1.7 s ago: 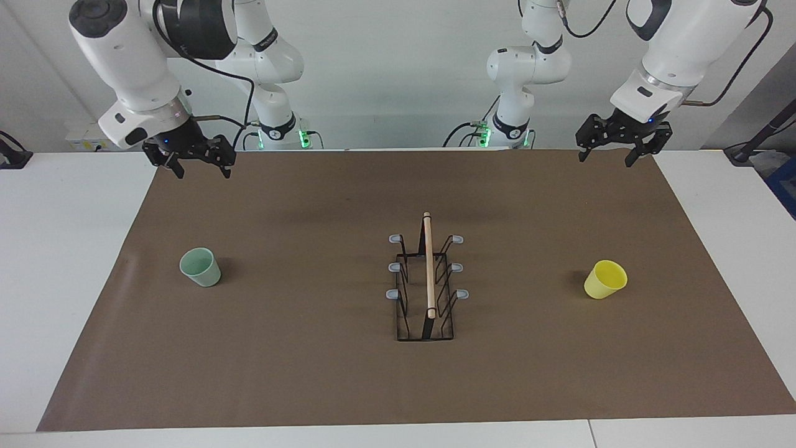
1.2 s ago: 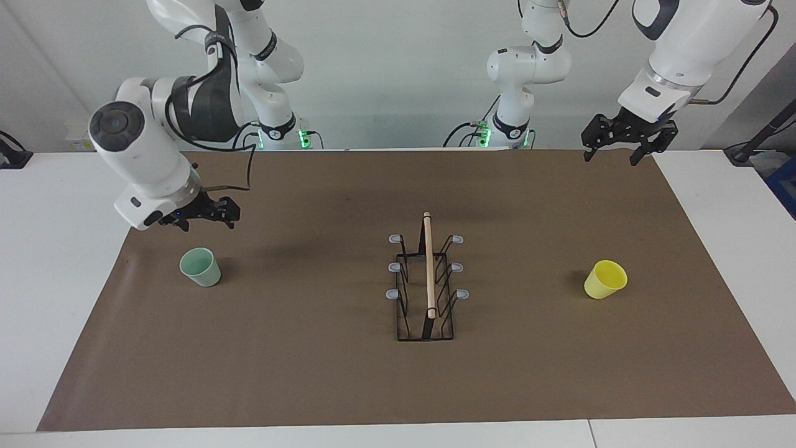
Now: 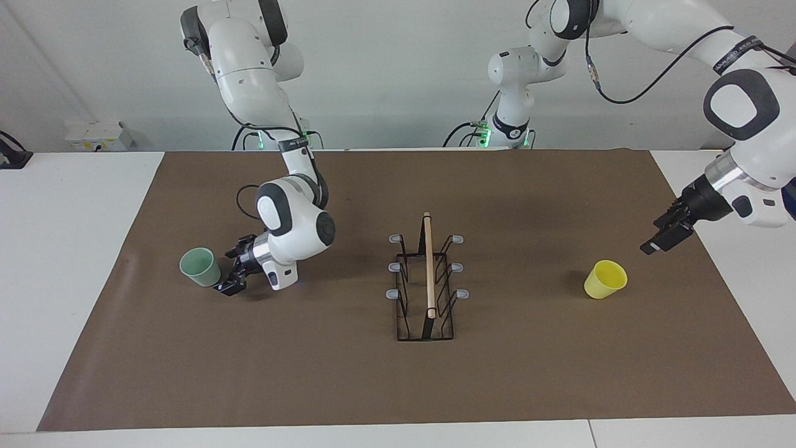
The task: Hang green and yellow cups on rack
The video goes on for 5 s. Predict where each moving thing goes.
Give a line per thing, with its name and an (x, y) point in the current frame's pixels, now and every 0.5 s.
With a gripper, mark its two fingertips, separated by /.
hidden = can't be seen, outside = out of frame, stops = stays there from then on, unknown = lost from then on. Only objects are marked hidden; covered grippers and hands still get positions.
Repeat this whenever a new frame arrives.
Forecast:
green cup: (200, 266) (200, 266) (200, 266) (200, 264) (199, 263) (202, 260) (218, 261) (249, 265) (275, 265) (300, 251) (305, 232)
yellow cup: (604, 280) (604, 280) (604, 280) (604, 280) (604, 280) (604, 280) (604, 280) (597, 283) (582, 289) (598, 276) (579, 268)
robot's left gripper: (647, 249)/(659, 226) (673, 294)/(667, 263) (693, 321)/(669, 288) (658, 307)/(636, 276) (640, 296)/(617, 267) (622, 292)/(598, 266) (615, 296)/(590, 270) (603, 306)/(579, 281) (593, 306)/(576, 288) (613, 295)/(597, 277) (584, 288)/(583, 271)
robot's right gripper: (215, 287)/(226, 258) (207, 286)/(211, 256) (204, 286)/(206, 256) (198, 285)/(200, 255) (199, 284)/(200, 259) (195, 282)/(198, 262) (215, 279)/(229, 259) (239, 277)/(260, 258) (268, 278)/(290, 258) (299, 267)/(319, 244) (309, 251)/(325, 225)

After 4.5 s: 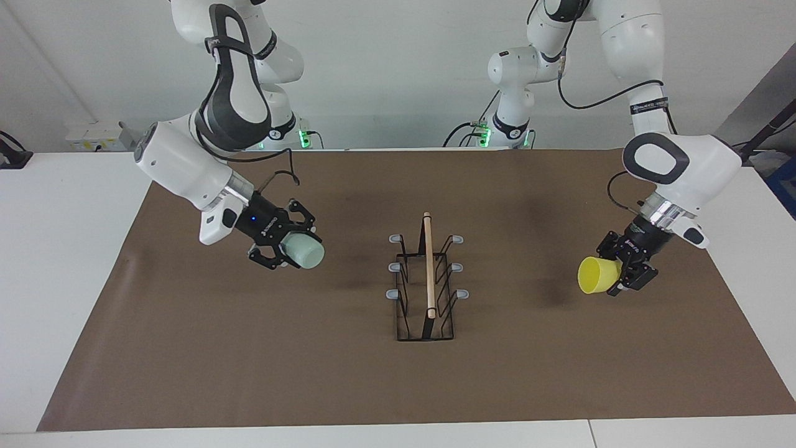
green cup: (302, 250) (306, 231) (327, 217) (348, 211) (358, 209) (371, 213) (383, 220) (388, 224) (390, 225) (391, 228) (391, 234)
yellow cup: (599, 275) (576, 267) (527, 249) (488, 237) (472, 227) (461, 226) (454, 238) (453, 247) stops
robot's left gripper: (613, 294)/(598, 277) (582, 287)/(582, 270) (532, 267)/(548, 253) (482, 256)/(500, 242) (467, 242)/(486, 229) (460, 241)/(478, 229) (454, 243)/(478, 227) (473, 252)/(501, 234) (510, 255)/(545, 239) (543, 234)/(583, 228) (581, 187)/(624, 189)
robot's right gripper: (300, 266)/(319, 242) (310, 250)/(325, 224) (327, 235)/(342, 206) (353, 226)/(367, 198) (358, 221)/(370, 192) (367, 232)/(377, 203) (381, 236)/(390, 208) (390, 239)/(400, 212) (390, 241)/(400, 215) (392, 243)/(403, 217) (392, 248)/(405, 222)

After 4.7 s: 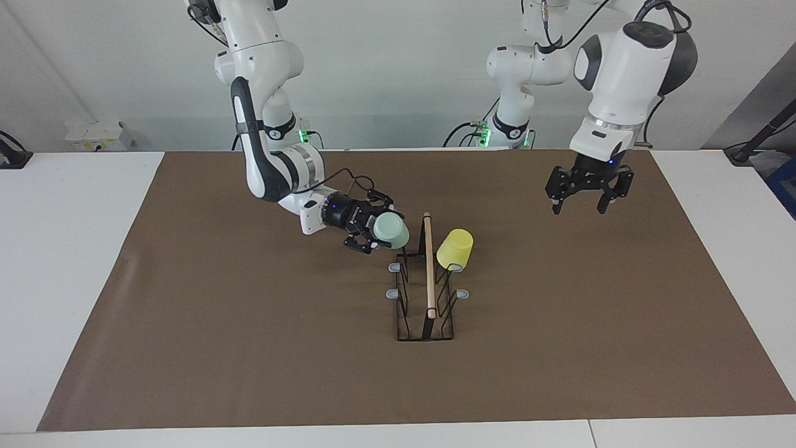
green cup: (391, 230) (391, 237) (393, 244) (398, 249) stops
robot's left gripper: (560, 211)/(601, 210) (588, 172)/(633, 175) (599, 153)/(643, 160) (591, 154)/(635, 161) (592, 155)/(635, 159) (596, 165)/(639, 166) (594, 163)/(637, 165) stops
robot's right gripper: (392, 245)/(403, 219) (393, 253)/(405, 228) (389, 260)/(406, 228) (374, 260)/(395, 227) (272, 266)/(295, 238) (191, 271)/(207, 245) (148, 275)/(173, 247) (201, 271)/(232, 246) (251, 251)/(290, 235) (232, 199)/(276, 199) (170, 174)/(216, 177)

